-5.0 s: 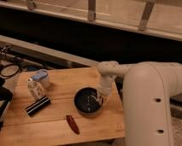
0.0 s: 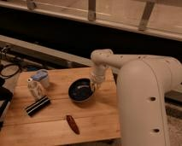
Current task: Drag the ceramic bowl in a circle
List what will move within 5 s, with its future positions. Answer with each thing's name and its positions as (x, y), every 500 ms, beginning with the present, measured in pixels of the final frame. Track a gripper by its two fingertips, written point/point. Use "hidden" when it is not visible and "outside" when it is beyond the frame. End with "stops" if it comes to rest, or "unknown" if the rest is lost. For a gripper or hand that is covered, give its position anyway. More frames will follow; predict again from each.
dark ceramic bowl: (81, 91) (80, 91) (80, 91) (79, 91) (78, 91) (77, 91) (76, 91) (75, 91) (74, 92) (73, 92) (73, 92)
robot's right gripper: (94, 92)/(95, 92) (89, 91)/(96, 93) (86, 91)/(97, 93) (85, 91)/(97, 93) (81, 89)/(99, 93) (81, 92)/(99, 96) (82, 92)/(97, 95) (81, 97)/(91, 99) (82, 96)/(89, 97) (81, 96)/(89, 97) (76, 95)/(92, 97)

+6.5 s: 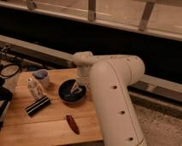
dark ceramic bowl: (72, 92) (72, 92) (72, 92) (73, 93) (75, 94) (76, 95) (78, 96) (79, 97) (79, 96) (78, 95) (77, 94)
robot's right gripper: (72, 94)/(93, 96) (78, 96)/(90, 98) (83, 96)/(85, 97) (84, 94)/(85, 94) (92, 98)/(93, 99) (103, 101)/(104, 102) (98, 101)/(100, 102) (91, 101)/(92, 102) (84, 99)/(86, 100) (78, 97)/(79, 97) (76, 95)/(77, 95)

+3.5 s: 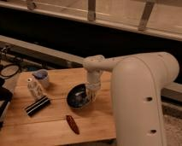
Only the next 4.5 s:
dark ceramic bowl: (79, 97) (79, 96) (78, 95) (77, 94) (77, 94) (76, 93) (75, 92) (75, 92) (74, 91) (73, 90)
robot's right gripper: (91, 101)/(92, 102) (84, 99)/(86, 100) (78, 97)/(79, 97) (76, 95)/(77, 95) (85, 90)/(86, 90) (96, 89)/(100, 91) (93, 95)/(97, 97) (90, 96)/(91, 97) (85, 94)/(86, 95) (81, 94)/(89, 97)

